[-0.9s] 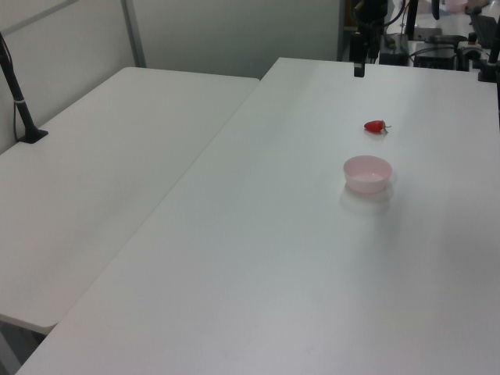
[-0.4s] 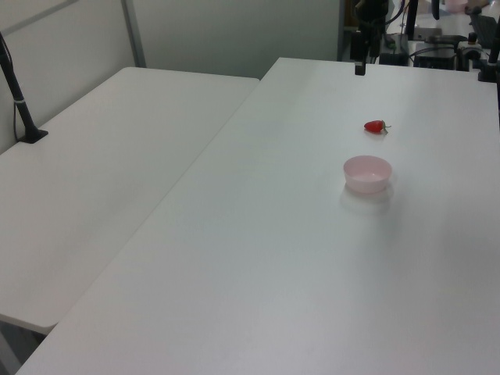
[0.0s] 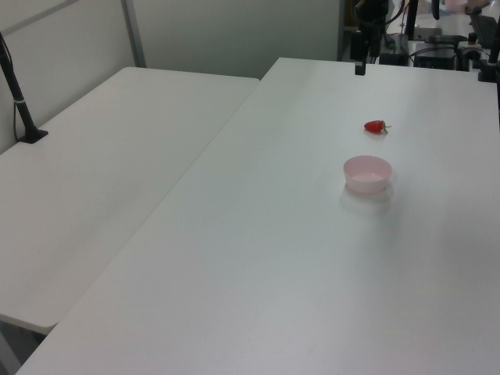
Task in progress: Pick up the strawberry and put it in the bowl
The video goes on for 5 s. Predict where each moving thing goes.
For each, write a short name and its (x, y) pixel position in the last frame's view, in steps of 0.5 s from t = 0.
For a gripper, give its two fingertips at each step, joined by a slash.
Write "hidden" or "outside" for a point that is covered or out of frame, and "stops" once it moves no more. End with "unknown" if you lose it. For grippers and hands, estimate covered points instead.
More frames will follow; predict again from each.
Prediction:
red strawberry: (376, 127) (376, 127) (376, 127) (376, 127) (376, 127) (376, 127) (368, 122) (367, 128) (373, 152) (362, 175) (360, 177)
gripper: (373, 58)/(360, 75) (382, 49)/(367, 65) (402, 42)/(383, 56) (409, 76)/(389, 89) (396, 112)/(378, 125) (384, 127)/(372, 135) (376, 123)/(367, 130) (369, 123)/(362, 130) (379, 151)/(375, 161) (380, 134)/(370, 153) (383, 75)/(371, 93)

